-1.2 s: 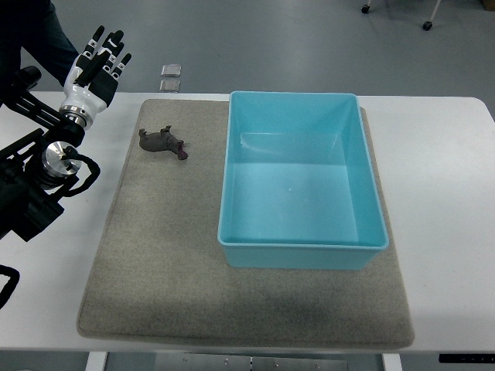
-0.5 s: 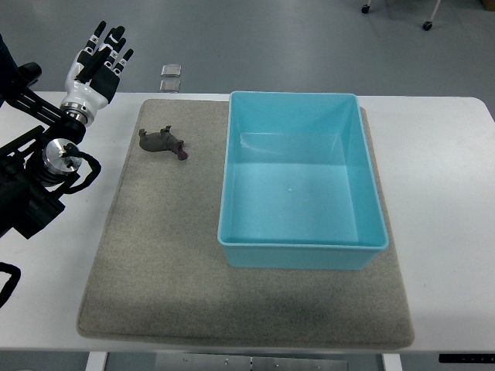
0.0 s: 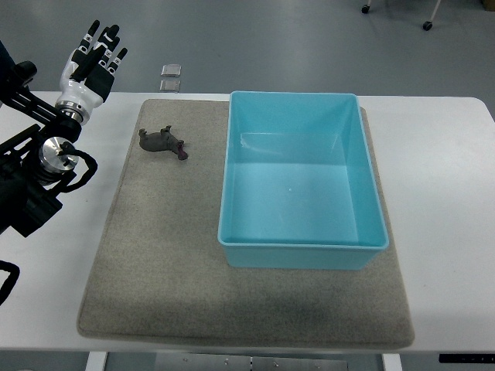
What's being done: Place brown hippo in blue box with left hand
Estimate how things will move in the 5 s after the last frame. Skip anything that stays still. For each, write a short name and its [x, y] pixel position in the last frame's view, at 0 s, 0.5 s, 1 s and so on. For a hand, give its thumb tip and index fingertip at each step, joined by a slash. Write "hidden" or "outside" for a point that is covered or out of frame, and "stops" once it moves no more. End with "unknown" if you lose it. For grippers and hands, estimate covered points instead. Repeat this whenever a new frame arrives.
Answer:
black and white robot hand: [117, 26]/[97, 21] [131, 28]/[109, 14] [158, 64]/[145, 26] [176, 103]/[174, 48] [163, 144]/[177, 92] [155, 151]/[172, 110] [153, 157]/[168, 120] [157, 157]/[171, 123] [160, 155]/[172, 127] [166, 153]/[178, 132] [166, 152]/[177, 134]

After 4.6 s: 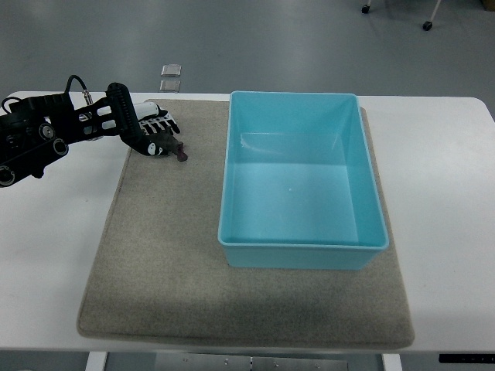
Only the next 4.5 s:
brown toy hippo: [164, 143] [164, 143] [164, 144] [164, 144] [165, 137] [185, 107] [262, 107] [293, 183] [297, 213] [304, 214]
black and white robot hand: [167, 153]/[179, 132] [165, 152]/[176, 134] [164, 152]/[175, 136] [163, 153]/[174, 137] [164, 145]/[173, 132] [184, 113]/[195, 102] [262, 115]/[277, 103] [293, 189]/[308, 181] [296, 219]/[311, 212] [298, 221]/[336, 194]

